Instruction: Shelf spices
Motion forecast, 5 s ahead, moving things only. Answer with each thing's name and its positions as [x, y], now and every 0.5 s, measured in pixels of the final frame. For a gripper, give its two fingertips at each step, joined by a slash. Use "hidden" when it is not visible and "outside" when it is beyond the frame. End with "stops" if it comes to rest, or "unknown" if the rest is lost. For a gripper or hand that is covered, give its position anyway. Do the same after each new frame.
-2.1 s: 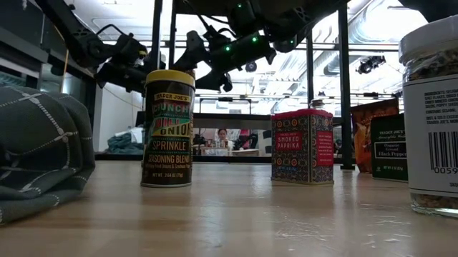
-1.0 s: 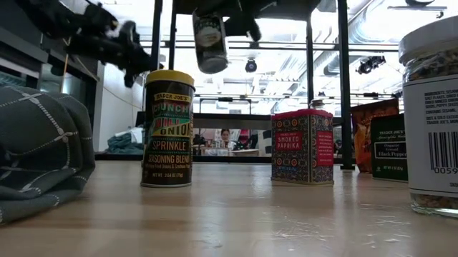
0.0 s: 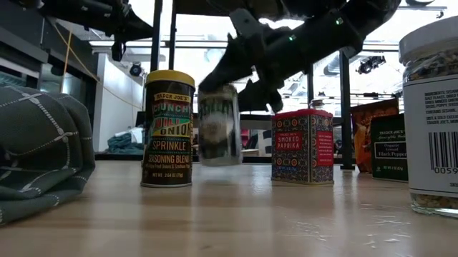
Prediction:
furikake seasoning jar: [219, 125] [217, 132] stops
black metal shelf rack: [247, 80] [247, 80] [247, 80] [247, 80] [241, 80] [228, 80] [225, 80] [225, 80] [215, 79] [205, 79] [193, 79]
small corked glass spice jar: [317, 112] [317, 112] [317, 112] [317, 112] [311, 111] [298, 108] [296, 108] [296, 108] [286, 106] [276, 105] [261, 95]
robot's left gripper: [159, 33]/[159, 33] [138, 42]/[138, 42] [139, 21]/[139, 21] [168, 33]/[168, 33] [160, 36]/[160, 36] [114, 34]/[114, 34] [128, 29]/[128, 29] [141, 28]/[141, 28] outside outside outside
robot's right gripper: [200, 89]/[218, 111] [222, 63]/[238, 86] [286, 25]/[302, 49] [304, 14]/[324, 40] outside outside/[356, 14] [334, 31]/[367, 43] [322, 26]/[352, 36] outside/[335, 12] outside/[301, 10] outside

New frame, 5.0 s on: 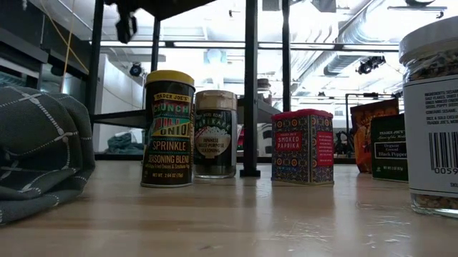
red smoked paprika tin: [302, 147] [302, 147] [302, 147] [302, 147] [302, 147] [302, 147] [302, 147] [329, 146] [355, 146] [376, 146] [393, 146]
black metal shelf rack: [193, 79] [193, 79] [193, 79] [193, 79] [192, 79] [192, 79] [192, 79] [210, 77] [221, 76] [230, 75] [238, 74]
small corked glass spice jar: [261, 95] [261, 95] [261, 95] [258, 95] [242, 95] [240, 95] [218, 94] [240, 86] [256, 83] [269, 80] [279, 78]
robot's left gripper: outside [193, 24]/[193, 24] [197, 43]/[197, 43] [202, 70]/[202, 70] [193, 55]/[193, 55] [192, 63]/[192, 63] [191, 66]/[191, 66] [189, 48]/[188, 35] [206, 60]/[207, 36] [207, 42]/[206, 12] [207, 40]/[205, 8]
robot's right gripper: outside [314, 49]/[318, 52] [278, 81]/[278, 81] [272, 95]/[272, 95] [239, 87]/[239, 87] [258, 86]/[258, 86] [228, 92]/[228, 92] [255, 60]/[255, 60] [266, 33]/[266, 33] [271, 37]/[271, 37] [284, 61]/[284, 61]

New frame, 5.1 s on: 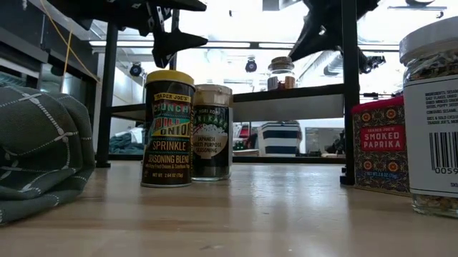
black metal shelf rack: [239, 74] [239, 74] [239, 74] [234, 74] [222, 74] [213, 74] stops
small corked glass spice jar: [281, 77] [281, 77] [281, 76] [272, 77] [253, 78] [238, 79] [242, 76] [241, 70] [217, 41] [183, 10] [174, 7]
robot's left gripper: [207, 40]/[205, 8] [208, 37]/[206, 6] [233, 18]/outside [240, 38]/[238, 8] [239, 52]/[241, 31] [230, 68]/[233, 54] [239, 74]/[239, 59] [248, 87]/[252, 74] [217, 37]/[218, 24] [186, 13]/outside [184, 12]/outside
robot's right gripper: [286, 62]/[286, 62] [320, 52]/[320, 52] [391, 36]/[391, 36] [380, 108]/[380, 108] [308, 109]/[308, 109] [306, 99]/[306, 99] [306, 99]/[306, 99] [305, 98]/[305, 98] [315, 58]/[315, 58] outside [278, 16]/[278, 16]

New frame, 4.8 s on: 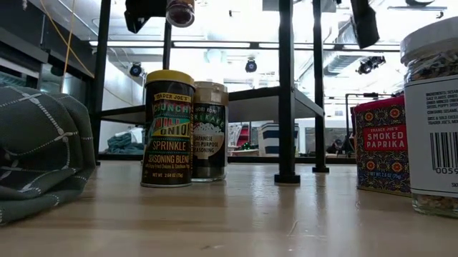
black metal shelf rack: [214, 74] [209, 77] [205, 79] stops
small corked glass spice jar: [180, 6] [163, 9] [122, 37] [104, 112] [101, 150] stops
robot's left gripper: [184, 12]/outside [185, 10]/outside [130, 47]/[124, 30] [106, 118]/[104, 110] [108, 134]/[107, 124] [124, 63]/[115, 33] [151, 31]/outside [178, 17]/[178, 17] outside outside [125, 84]/[125, 84]
robot's right gripper: outside [287, 44]/[287, 44] [291, 29]/[291, 29] [294, 22]/[294, 22] [292, 20]/[292, 20] outside [337, 39]/[337, 39] [321, 36]/[321, 36] [285, 44]/[285, 44] [218, 39]/[218, 39] outside

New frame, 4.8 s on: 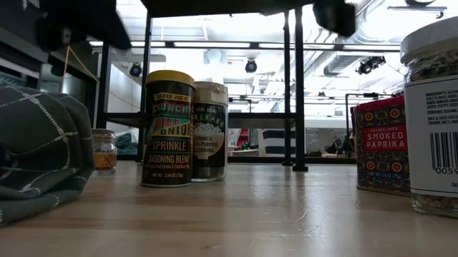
furikake seasoning jar: [206, 132] [206, 132] [215, 131] [226, 130] [228, 129] [228, 129] [256, 130] [268, 130] [269, 130] [284, 129] [302, 127]
yellow-lidded chili onion canister: [168, 129] [168, 129] [168, 129] [167, 129] [167, 128] [170, 128] [223, 126] [244, 124] [245, 124] [249, 124] [253, 123]
robot's left gripper: [126, 49]/[126, 49] [148, 110]/[148, 110] [207, 112]/[207, 112] [208, 85]/[208, 85] [156, 64]/[156, 64] [143, 103]/[143, 103] [225, 128]/[225, 128] [193, 73]/[193, 73] [213, 97]/[213, 97] [258, 143]/[258, 143] [257, 128]/[257, 128]
robot's right gripper: [262, 12]/[262, 12] outside outside outside [450, 88]/[450, 88] outside outside outside [429, 144]/[429, 144] [399, 136]/[399, 136] [394, 122]/[394, 122]

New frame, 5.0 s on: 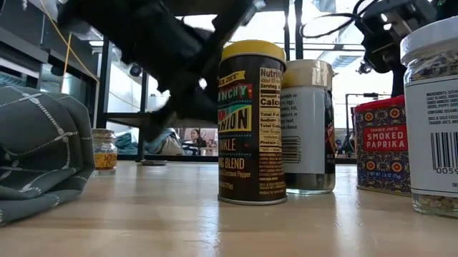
red smoked paprika tin: [399, 146] [399, 146] [399, 146] [399, 146] [405, 146] [415, 147] [419, 147] [419, 147] [419, 147] [422, 147] [430, 147]
robot's left gripper: [257, 128]/[257, 128] [206, 102]/[206, 102] [149, 99]/[149, 99] [153, 94]/[153, 94] [154, 93]/[154, 93] [152, 94]/[152, 94] [145, 93]/[145, 93] [155, 73]/[155, 73] [166, 53]/[166, 53] [175, 5]/[175, 5] outside
robot's right gripper: [394, 122]/[394, 122] [411, 129]/[411, 129] [409, 92]/[409, 92] [342, 66]/[342, 66] [410, 99]/[410, 99] [431, 78]/[431, 78] outside [445, 74]/[414, 90] [448, 104]/[408, 113] [444, 126]/[401, 128] [456, 109]/[427, 113]

